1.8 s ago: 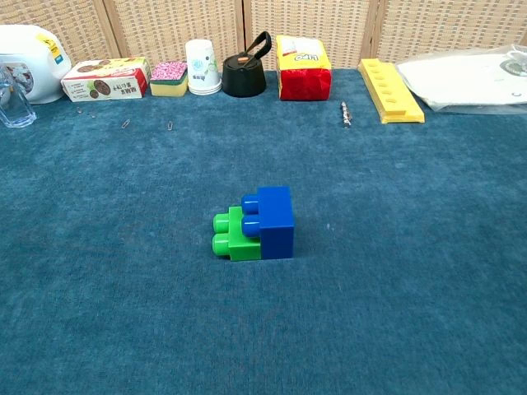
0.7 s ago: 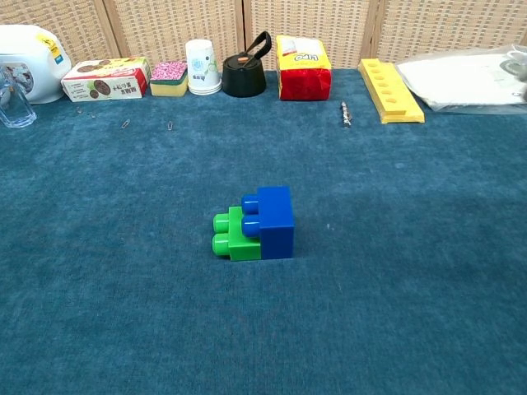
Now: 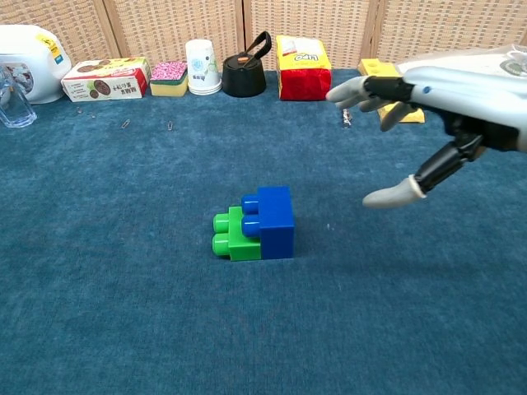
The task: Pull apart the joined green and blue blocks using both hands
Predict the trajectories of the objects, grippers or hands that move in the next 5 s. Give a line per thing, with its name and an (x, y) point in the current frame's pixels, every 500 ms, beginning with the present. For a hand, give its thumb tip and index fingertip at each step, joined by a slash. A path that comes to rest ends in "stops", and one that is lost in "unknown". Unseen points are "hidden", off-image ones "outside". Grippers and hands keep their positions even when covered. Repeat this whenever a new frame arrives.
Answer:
green two-stud block: (239, 234) (239, 234) (239, 234) (239, 234) (236, 235) (236, 204) (239, 173) (233, 139) (232, 124) (238, 119) (246, 121)
blue four-stud block: (270, 223) (270, 223) (270, 223) (270, 223) (268, 226) (274, 199) (282, 173) (284, 148) (285, 136) (291, 131) (300, 129)
left robot hand: outside outside outside outside outside outside outside (41, 108)/(86, 39) (133, 115)/(168, 55) (196, 132)/(223, 83) (227, 140)/(237, 98)
right robot hand: (364, 202)/(328, 97) (287, 235)/(254, 130) (271, 244)/(248, 165) (269, 250)/(255, 191) (268, 251)/(267, 197) (273, 218)/(277, 166) (282, 185)/(289, 137) (288, 150)/(296, 114) (290, 136)/(299, 103) (297, 131)/(306, 100) (305, 126)/(314, 98)

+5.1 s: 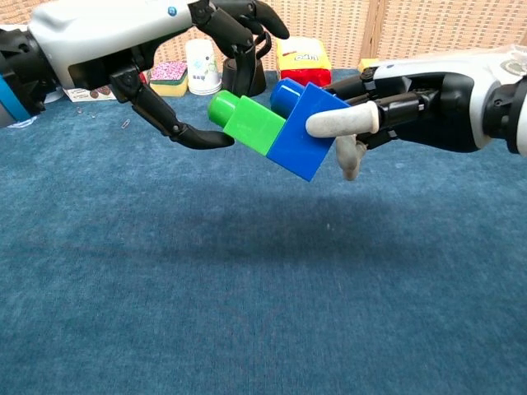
green two-stud block: (247, 122) (257, 123) (237, 108) (180, 78) (81, 92) (94, 125) (113, 129) (150, 152) (199, 176) (223, 203) (233, 220)
blue four-stud block: (302, 128) (311, 125) (316, 120) (329, 129) (338, 168) (351, 188) (358, 194) stops
left robot hand: (232, 141)/(239, 100) (245, 144)/(246, 102) (223, 124)/(223, 85) (170, 97)/(167, 55) (68, 109)/(67, 72) (81, 139)/(82, 104) (99, 143)/(102, 109) (134, 163)/(140, 135) (183, 184)/(191, 160) (181, 175)/(210, 131) (116, 147)/(156, 80)
right robot hand: (307, 125)/(315, 97) (315, 120)/(323, 95) (322, 115)/(330, 91) (335, 125)/(339, 100) (341, 177)/(339, 132) (352, 205)/(348, 157) (367, 203)/(346, 137) (397, 162)/(375, 87) (419, 139)/(401, 63) (443, 123)/(428, 46) (478, 115)/(467, 43)

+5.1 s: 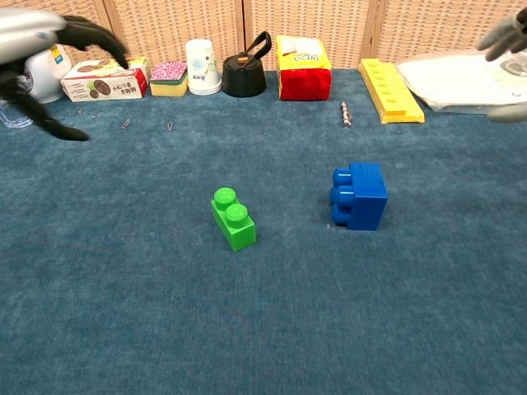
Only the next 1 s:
robot's left hand: (108, 95) outside outside
robot's right hand: (498, 81) outside outside

